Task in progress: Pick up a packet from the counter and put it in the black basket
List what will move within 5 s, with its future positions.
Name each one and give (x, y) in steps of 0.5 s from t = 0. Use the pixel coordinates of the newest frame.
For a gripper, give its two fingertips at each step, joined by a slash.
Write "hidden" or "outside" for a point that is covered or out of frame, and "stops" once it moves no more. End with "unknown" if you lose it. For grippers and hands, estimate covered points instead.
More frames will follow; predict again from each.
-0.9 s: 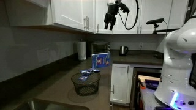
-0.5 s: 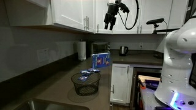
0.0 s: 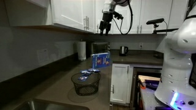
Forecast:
blue snack packet: (95, 71) (95, 71) (95, 71) (95, 71) (95, 71) (95, 71) (95, 70) (96, 68) (96, 66) (98, 63) (92, 63)
black robot gripper: (101, 35)/(106, 35) (96, 46)/(102, 46) (96, 60)/(101, 58) (95, 67)/(98, 63) (93, 71)/(95, 67) (92, 73)/(94, 69) (93, 72)/(94, 68) (94, 69)/(95, 67) (96, 66)/(96, 65) (99, 65)/(99, 63) (94, 65)/(94, 63)

